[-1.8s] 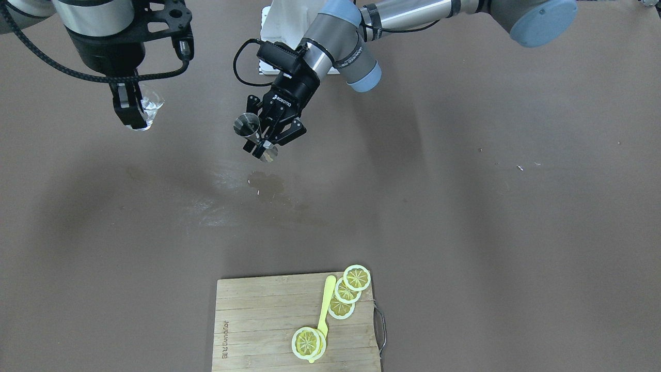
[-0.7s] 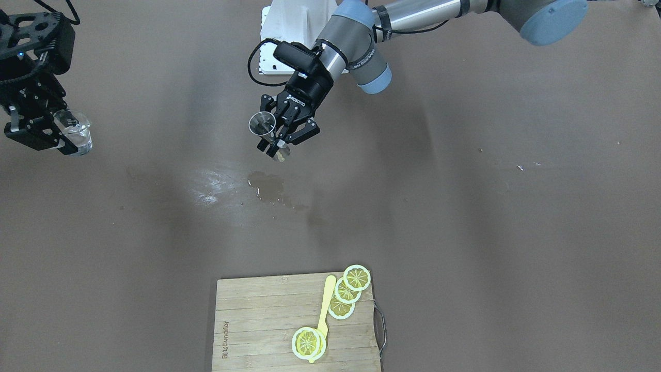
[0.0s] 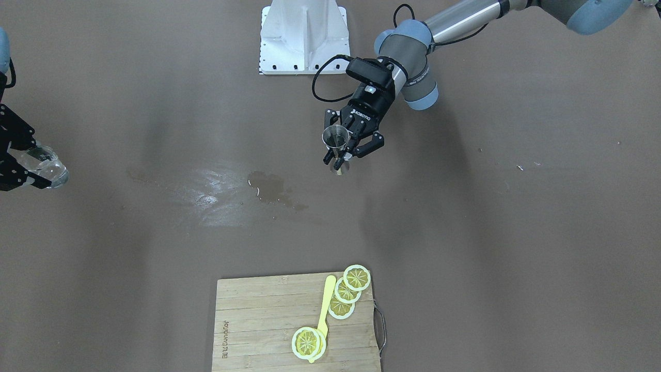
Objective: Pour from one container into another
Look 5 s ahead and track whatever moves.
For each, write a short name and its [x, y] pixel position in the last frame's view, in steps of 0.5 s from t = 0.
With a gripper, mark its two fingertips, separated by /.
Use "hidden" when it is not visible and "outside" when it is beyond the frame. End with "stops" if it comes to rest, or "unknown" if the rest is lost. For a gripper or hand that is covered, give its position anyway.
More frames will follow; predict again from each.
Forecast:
small clear glass cup: [46, 167] [22, 192] [22, 210] [23, 222] [24, 232] [56, 236] [94, 238] [132, 240] [144, 240] [150, 240] [152, 241]
steel double-cone jigger: [338, 149] [364, 154] [421, 155] [458, 156] [488, 158] [502, 156] [512, 153] [523, 150] [528, 145] stops
robot's left gripper: [332, 169]/[324, 164] [365, 175]/[357, 171] [419, 176]/[411, 173] [464, 177]/[456, 174] [486, 178]/[478, 175] [505, 175]/[496, 172] [513, 174]/[505, 171] [523, 171]/[515, 168] [527, 156]/[519, 154] [533, 156]/[525, 155] [536, 159]/[528, 158]
robot's right gripper: [56, 163]/[53, 185] [27, 187]/[22, 210] [27, 204]/[23, 225] [33, 211]/[29, 231] [31, 221]/[27, 242] [69, 233]/[64, 254] [113, 230]/[109, 250] [143, 233]/[140, 254] [155, 230]/[152, 250] [157, 230]/[154, 250] [160, 229]/[157, 248]

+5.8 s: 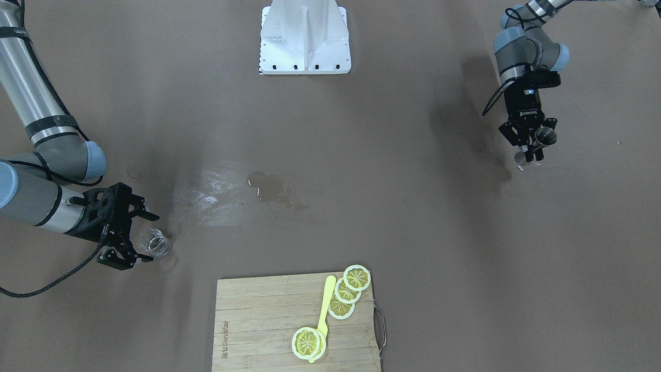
steel double-cone jigger: [534, 147] [530, 148] [527, 150] [525, 151] [523, 153] [531, 157] [539, 165] [543, 174] [541, 178] [536, 180] [533, 182]
robot's left gripper: [539, 161]/[531, 162] [532, 162]/[524, 163] [529, 164]/[522, 165] [525, 165]/[518, 166] [526, 166]/[519, 167] [536, 170]/[529, 172] [549, 183]/[541, 184] [552, 189]/[545, 191] [543, 194]/[537, 196] [540, 195]/[532, 197] [546, 186]/[517, 193]
robot's right gripper: [159, 220]/[154, 257] [138, 223]/[130, 263] [84, 219]/[58, 264] [20, 222]/outside outside outside outside outside stops

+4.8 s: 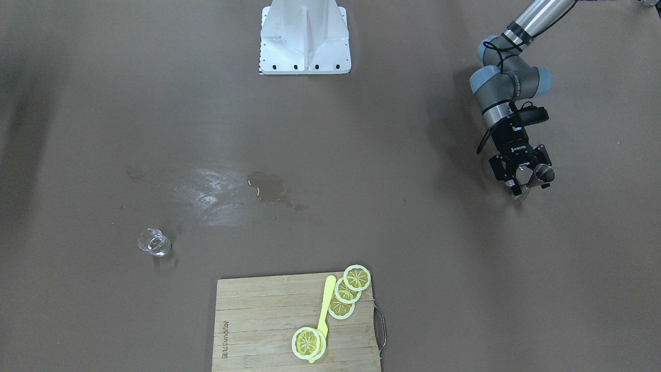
robot's left gripper: [545, 190]/[522, 196] [545, 173]/[514, 179] [553, 144]/[519, 148] [531, 121]/[494, 123] [486, 106]/[448, 103] [473, 114]/[439, 102] [497, 143]/[463, 128] [520, 150]/[485, 135] [586, 160]/[550, 156] outside/[637, 151] outside

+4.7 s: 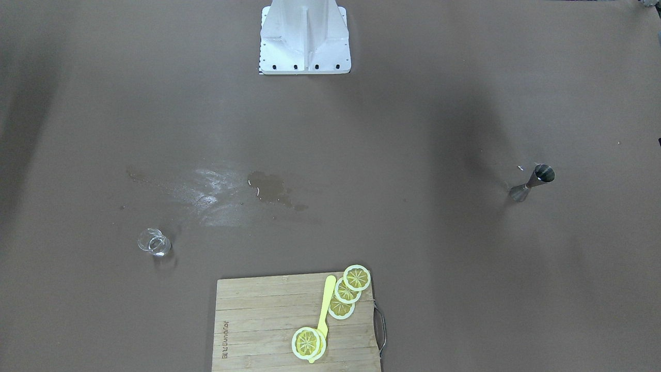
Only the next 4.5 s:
robot's left gripper: outside/[660, 145] outside outside stops

